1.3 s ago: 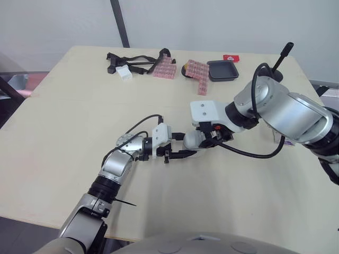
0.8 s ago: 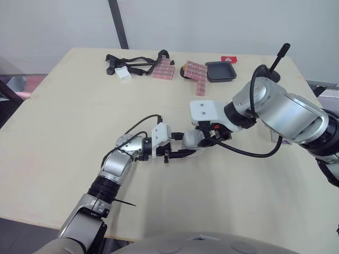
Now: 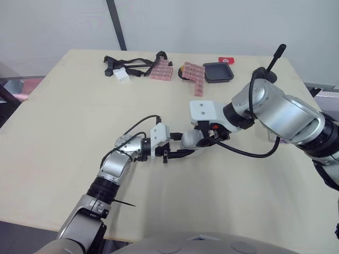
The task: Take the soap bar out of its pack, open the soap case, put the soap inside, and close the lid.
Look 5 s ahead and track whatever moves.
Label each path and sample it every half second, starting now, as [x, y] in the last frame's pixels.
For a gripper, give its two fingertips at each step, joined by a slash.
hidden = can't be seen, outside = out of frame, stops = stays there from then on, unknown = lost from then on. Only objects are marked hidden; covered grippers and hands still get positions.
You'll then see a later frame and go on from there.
right gripper: [196, 146]/[198, 141] [199, 152]/[202, 140] [205, 156]/[209, 138] [226, 151]/[230, 134] [229, 137]/[231, 129] [212, 118]/[213, 116] [193, 125]/[193, 124] [191, 133]/[192, 132] [191, 133]/[191, 131] [192, 132]/[192, 131] [195, 131]/[196, 130]

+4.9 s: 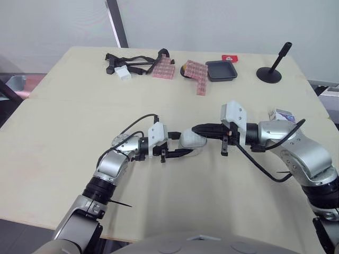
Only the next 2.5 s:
white soap case: [193, 143] [193, 143] [191, 145] [185, 153] [182, 158] [183, 156]
left gripper: [193, 150]/[193, 137] [193, 151]/[193, 137] [192, 152]/[192, 139] [187, 155]/[185, 152] [185, 157]/[183, 160] [188, 156]/[186, 158]
right gripper: [191, 130]/[192, 128] [209, 142]/[210, 135] [217, 169]/[219, 141] stops

